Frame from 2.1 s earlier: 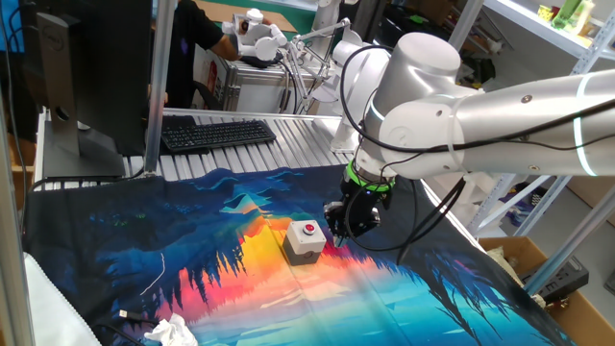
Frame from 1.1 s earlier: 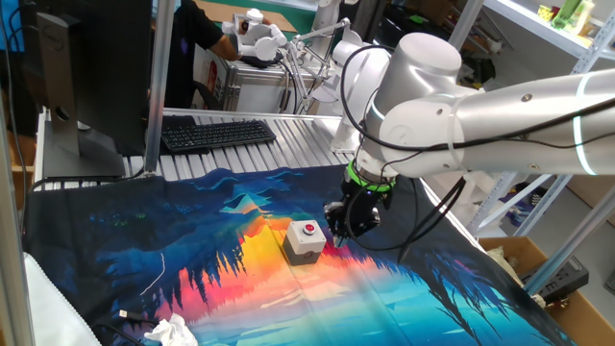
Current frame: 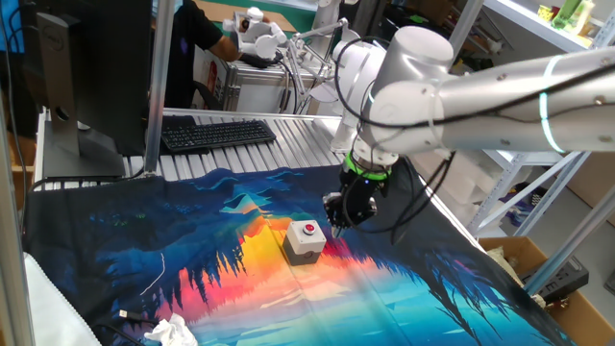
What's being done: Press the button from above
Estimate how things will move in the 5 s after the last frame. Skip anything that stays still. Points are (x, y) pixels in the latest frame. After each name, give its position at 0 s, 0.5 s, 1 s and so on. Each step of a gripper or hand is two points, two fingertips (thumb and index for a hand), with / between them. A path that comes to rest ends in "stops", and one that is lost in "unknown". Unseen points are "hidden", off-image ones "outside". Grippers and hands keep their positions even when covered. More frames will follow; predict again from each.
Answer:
gripper: (335, 235)/(335, 235) (332, 226)/(332, 226) (329, 219)/(329, 219) (324, 216)/(324, 216) (318, 213)/(318, 213) (316, 212)/(316, 212) (315, 212)/(315, 212) (312, 214)/(312, 214) stops

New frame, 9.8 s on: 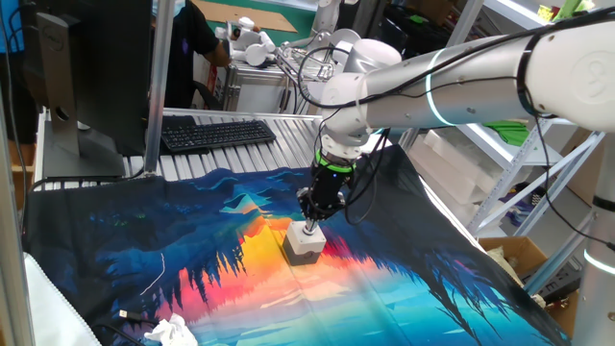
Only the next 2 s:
human hand on the right: (227, 39)/(236, 32) (227, 39)/(236, 32) (228, 37)/(238, 29) (232, 32)/(241, 22) (236, 26)/(244, 15)
gripper: (310, 227)/(310, 227) (310, 228)/(310, 228) (313, 223)/(313, 223) (320, 206)/(320, 206) (325, 203)/(325, 203)

